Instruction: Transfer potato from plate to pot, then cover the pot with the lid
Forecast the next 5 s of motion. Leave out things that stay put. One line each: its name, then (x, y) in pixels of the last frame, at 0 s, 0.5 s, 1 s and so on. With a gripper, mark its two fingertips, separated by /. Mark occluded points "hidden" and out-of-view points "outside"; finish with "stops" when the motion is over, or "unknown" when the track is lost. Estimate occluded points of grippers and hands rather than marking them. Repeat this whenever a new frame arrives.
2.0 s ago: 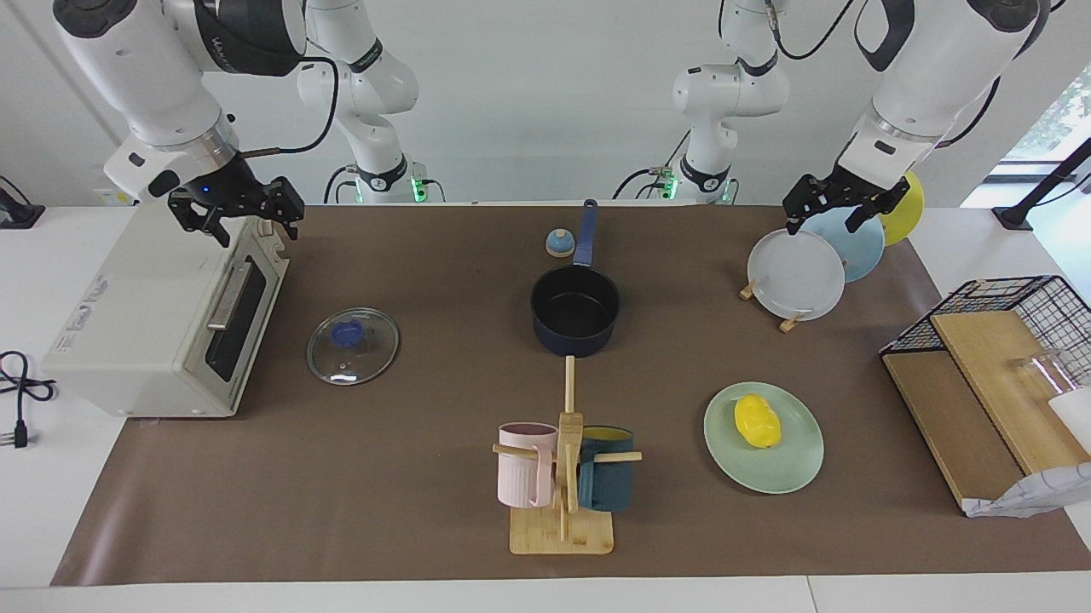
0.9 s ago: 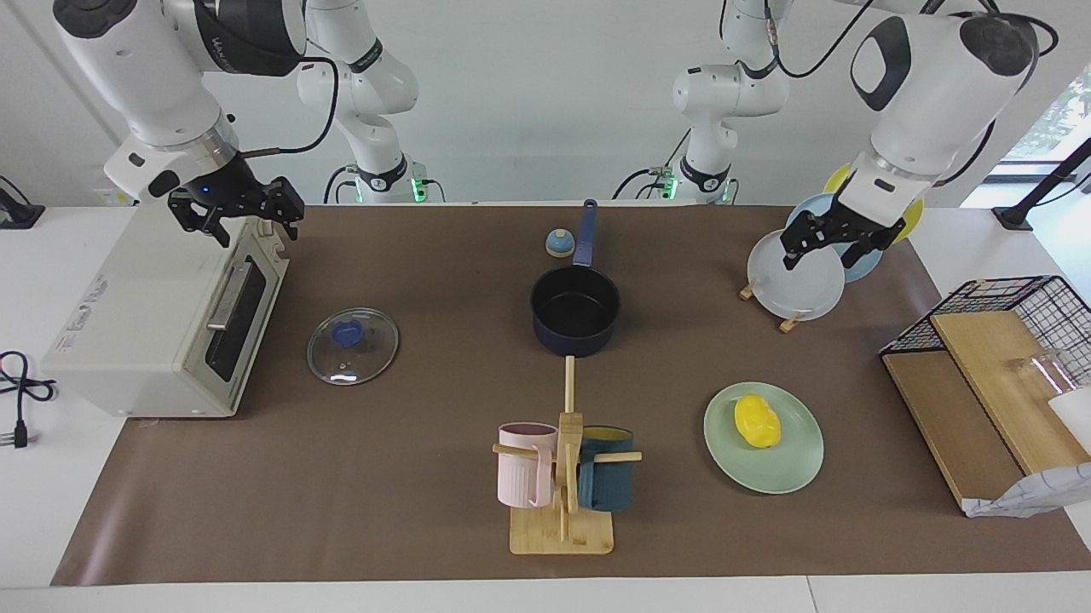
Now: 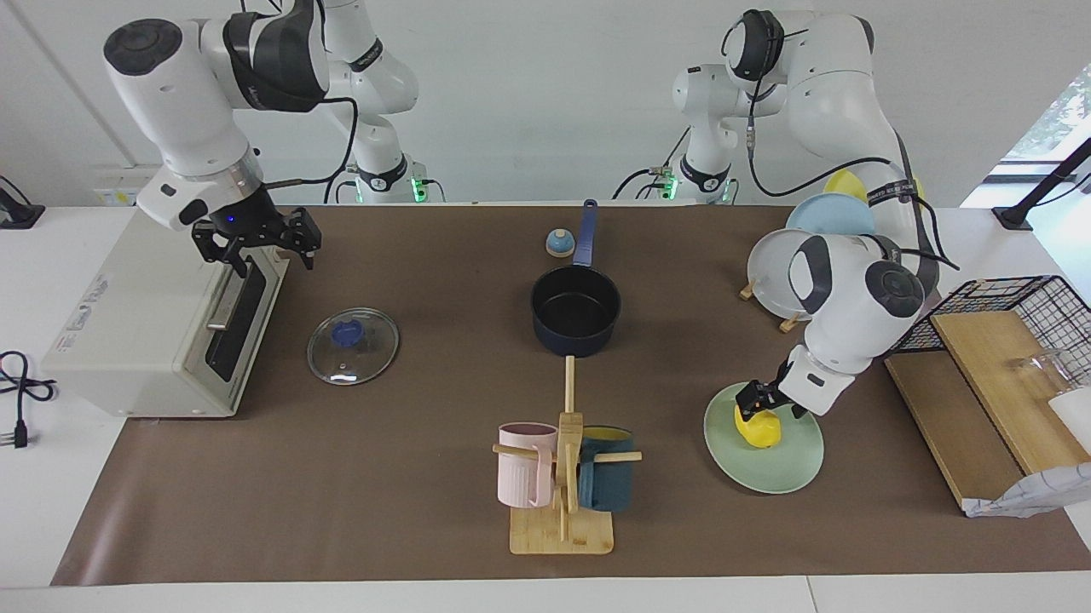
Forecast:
yellow potato: (757, 421) (757, 421) (760, 424) (763, 425) (762, 399) (718, 299) (623, 282) (585, 289) (581, 305) stops
glass lid with blue knob: (353, 346) (353, 346) (353, 346) (353, 346) (353, 346) (352, 345) (349, 342) (348, 319) (351, 298) stops
robot's left gripper: (748, 418)/(796, 415) (747, 426)/(796, 423) (742, 431)/(790, 428) (740, 433)/(784, 430) (755, 423)/(789, 419) (694, 295)/(728, 291) (588, 276)/(621, 275) (561, 296)/(592, 295) (562, 312)/(592, 312) (561, 318)/(592, 320) (556, 315)/(600, 318)
robot's right gripper: (246, 273)/(307, 266) (295, 337)/(349, 328) (314, 347)/(363, 336) (321, 342)/(368, 331) (324, 341)/(370, 330) (331, 341)/(365, 333) (326, 337)/(360, 329) (324, 309)/(362, 299) (321, 287)/(360, 276) (332, 288)/(370, 278) (332, 290)/(371, 280)

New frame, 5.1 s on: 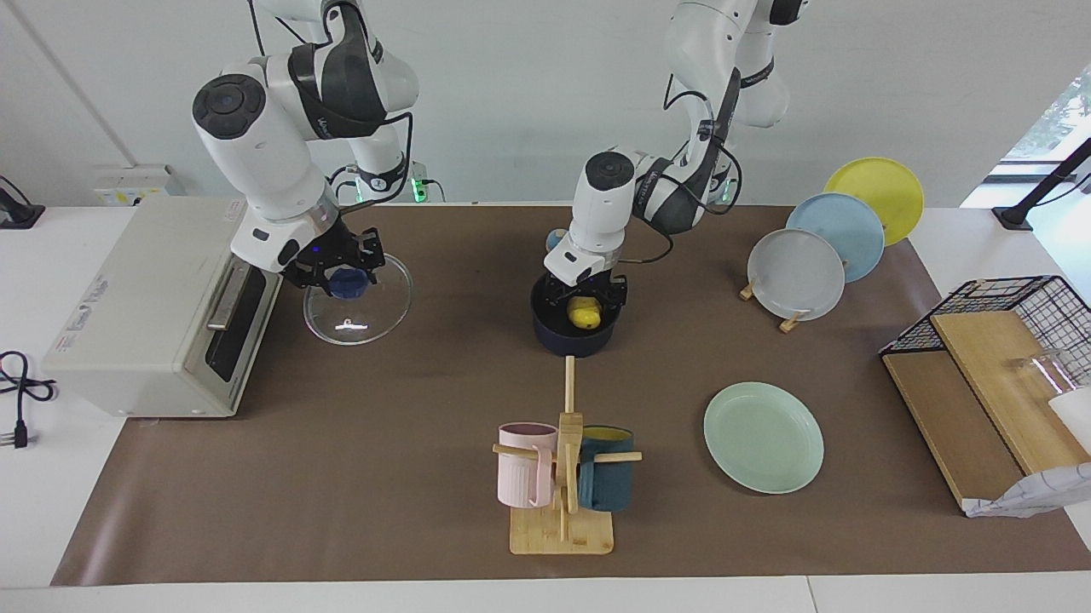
glass lid with blue knob: (358, 298) (364, 301) (451, 300) (549, 307) (570, 313) (575, 311) (581, 305) stops
robot's left gripper: (557, 314)/(601, 316) (587, 298)/(635, 299) (731, 265)/(786, 264) (806, 240)/(862, 242) (810, 211)/(870, 213) (805, 222)/(863, 224) stops
robot's right gripper: (332, 291)/(371, 280) (341, 294)/(379, 284) (428, 288)/(466, 281) (535, 296)/(569, 291) (559, 303)/(592, 299) (560, 302)/(592, 299) (566, 292)/(598, 290) stops

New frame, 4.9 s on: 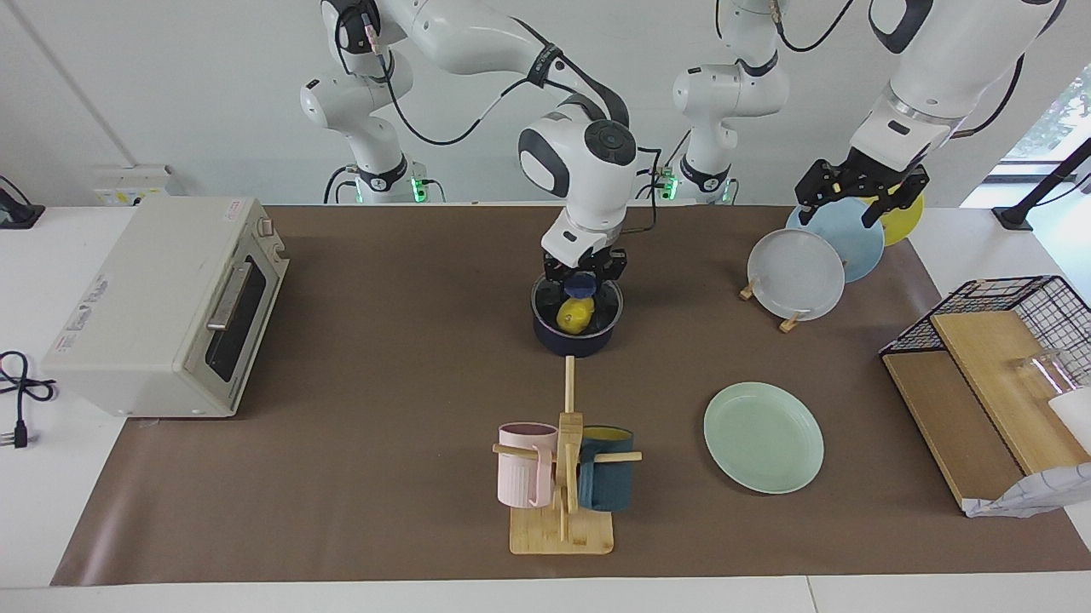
robot's right gripper: (562, 290)/(594, 290) (561, 291)/(594, 290) (545, 295)/(593, 296) (446, 281)/(502, 284) (317, 249)/(378, 250) (302, 236)/(362, 237) (292, 233)/(352, 235) (274, 237)/(333, 240) (262, 236)/(322, 238) stops

